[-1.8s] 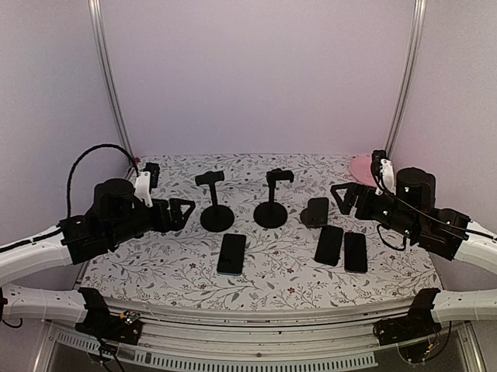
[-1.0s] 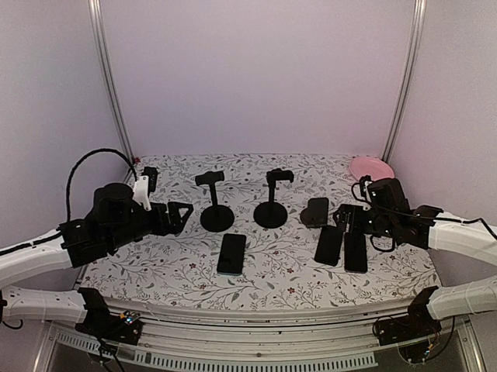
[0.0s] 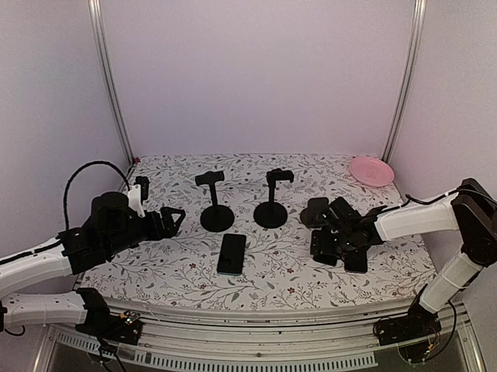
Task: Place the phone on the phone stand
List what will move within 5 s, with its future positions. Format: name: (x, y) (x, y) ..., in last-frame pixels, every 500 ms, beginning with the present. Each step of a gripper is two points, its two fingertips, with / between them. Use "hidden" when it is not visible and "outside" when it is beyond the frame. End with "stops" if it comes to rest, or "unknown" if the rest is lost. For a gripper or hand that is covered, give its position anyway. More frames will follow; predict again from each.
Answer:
black phone: (328, 245) (327, 244) (320, 260) (318, 266) (321, 267) (316, 270) (285, 237) (263, 206) (259, 185) (265, 179) (267, 183)
robot's left gripper: (160, 216)/(184, 213) (160, 215)/(183, 212) (159, 214)/(182, 211) (160, 215)/(183, 212) (161, 217)/(184, 214) (163, 219)/(184, 214) (169, 202)/(187, 197) (179, 199)/(197, 200) (197, 201)/(213, 208) (214, 191)/(225, 197) (217, 198)/(221, 200)
robot's right gripper: (312, 246)/(341, 250) (312, 238)/(341, 242) (309, 253)/(331, 253) (304, 260)/(334, 256) (306, 259)/(330, 256) (302, 262)/(324, 258) (272, 234)/(297, 229) (240, 186)/(266, 180) (243, 177)/(269, 170) (251, 176)/(277, 170) (252, 178)/(278, 171)

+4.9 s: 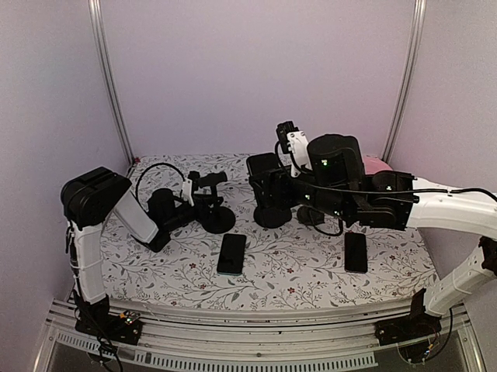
black phone: (268, 181) (256, 193) (250, 197) (250, 194) (238, 193) (217, 192) (212, 196) (217, 195) (218, 191) (219, 186) (221, 185)
blue-edged phone: (231, 254) (231, 254) (231, 254) (238, 260) (243, 264) stops
black clamp phone stand: (216, 205) (210, 217) (203, 223) (213, 226) (223, 228) (223, 227) (224, 227) (224, 227) (224, 225) stops
robot's left gripper: (217, 197)/(222, 199) (219, 209)/(221, 211) (199, 216)/(202, 218) (214, 219)/(218, 221) (217, 228)/(233, 240) (200, 219)/(221, 233) (186, 216)/(206, 228) (179, 210)/(200, 221) (182, 205)/(203, 215) (183, 205)/(204, 216) (189, 198)/(209, 208)
robot's right gripper: (252, 178)/(278, 172) (239, 186)/(264, 178) (234, 187)/(260, 179) (234, 186)/(259, 178) (227, 184)/(253, 176) (203, 185)/(230, 174) (196, 189)/(217, 175) (204, 191)/(225, 178) (204, 187)/(227, 175) (203, 183)/(228, 171) (214, 175)/(240, 161)

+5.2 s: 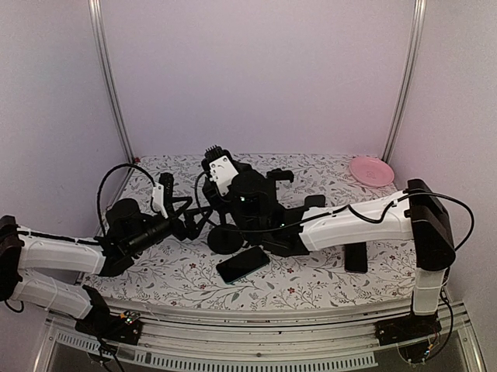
black phone: (221, 185) (216, 188) (215, 184) (213, 167) (215, 165) (206, 162) (197, 155) (195, 152) (191, 152) (188, 156) (193, 162)
robot's left gripper: (192, 199)/(211, 209) (191, 198)/(209, 207) (177, 182)/(193, 189) (193, 177)/(202, 185) (207, 174)/(212, 177) (210, 176)/(211, 176) (193, 166)/(193, 166) (189, 163)/(188, 163) (190, 164)/(189, 165) (187, 160)/(183, 165) (191, 159)/(188, 164)
robot's right gripper: (209, 178)/(234, 164) (202, 182)/(228, 169) (204, 177)/(230, 164) (199, 158)/(227, 146) (197, 160)/(225, 149) (192, 162)/(229, 148) (238, 157)/(259, 146) (221, 181)/(230, 173) (213, 178)/(215, 176) (212, 184)/(212, 184) (222, 198)/(222, 197)

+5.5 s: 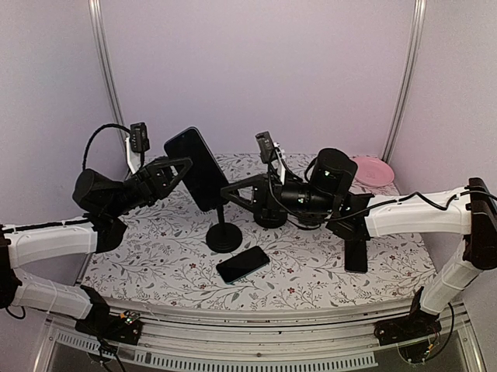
black phone: (198, 169) (195, 173) (202, 175) (201, 166) (196, 162) (196, 164) (202, 169) (219, 187) (228, 199) (228, 201) (223, 203)
black clamp phone stand: (224, 222) (224, 222) (224, 222) (224, 222) (224, 222) (224, 222) (224, 222) (221, 225) (218, 229) stops
robot's left gripper: (193, 158)/(191, 160) (194, 156)/(191, 159) (199, 161)/(199, 161) (207, 155)/(208, 155) (196, 149)/(196, 150) (196, 152)/(197, 152) (202, 157)/(202, 157) (221, 175)/(221, 176) (230, 188)/(230, 188) (230, 190)/(230, 191) (226, 191)/(226, 191)
robot's right gripper: (222, 192)/(222, 191) (219, 195)/(220, 195) (221, 191)/(229, 184) (239, 191)/(256, 181) (237, 194)/(250, 184) (231, 191)/(244, 182) (238, 189)/(239, 188) (233, 193)/(235, 193) (231, 198)/(233, 197) stops

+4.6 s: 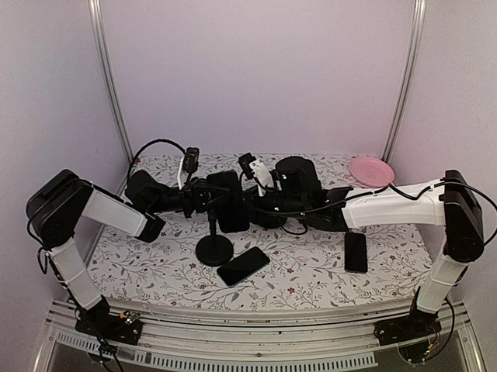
black phone: (228, 202) (220, 202) (210, 197) (208, 195) (208, 192) (208, 190) (209, 190) (212, 190) (204, 184) (196, 176) (202, 171)
black clamp phone stand: (217, 231) (215, 230) (214, 225) (212, 222) (212, 219) (213, 217) (213, 216) (214, 216) (206, 211) (197, 204) (202, 199)
robot's left gripper: (229, 191)/(229, 191) (220, 193)/(220, 194) (210, 186)/(211, 186) (208, 184)/(209, 184) (208, 180)/(208, 180) (209, 178)/(209, 179) (209, 178)/(210, 179) (212, 180)/(212, 180) (212, 177)/(213, 178) (196, 167)/(197, 167) (204, 162)/(204, 162)
robot's right gripper: (231, 201)/(232, 200) (229, 202)/(231, 201) (227, 193)/(229, 192) (228, 193)/(230, 192) (226, 191)/(227, 190) (225, 192)/(226, 191) (223, 192)/(231, 189) (225, 195)/(235, 191) (226, 197)/(235, 192) (210, 211)/(218, 205) (227, 204)/(235, 198)

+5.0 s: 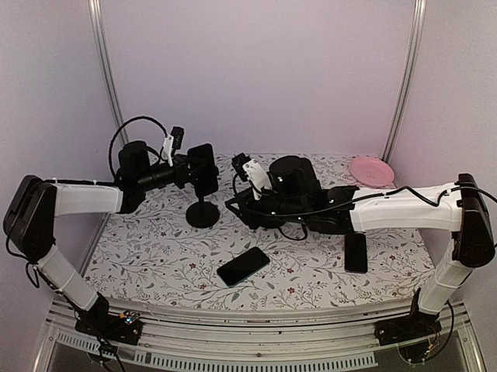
black phone: (203, 170) (213, 160) stops
black clamp phone stand: (203, 198) (218, 188) stops
black clamp phone stand: (272, 201) (272, 201) (272, 201) (272, 201) (272, 201) (272, 201) (272, 200) (270, 201) (258, 210) (241, 226) (236, 229)
robot's left gripper: (205, 161)/(205, 161) (214, 151)/(214, 152) (213, 150)/(213, 156) (210, 142)/(212, 153) (183, 133)/(194, 143) (164, 140)/(181, 144) (178, 173)/(197, 179) (189, 189)/(208, 197) (192, 198)/(211, 206) (191, 206)/(211, 213) (190, 216)/(210, 223)
robot's right gripper: (228, 203)/(236, 197) (241, 205)/(250, 200) (245, 205)/(254, 200) (243, 208)/(257, 199) (255, 195)/(283, 183) (291, 173)/(313, 172) (285, 174)/(296, 173) (290, 177)/(292, 177) (276, 188)/(278, 187) (257, 205)/(260, 205) (241, 208)/(260, 203)

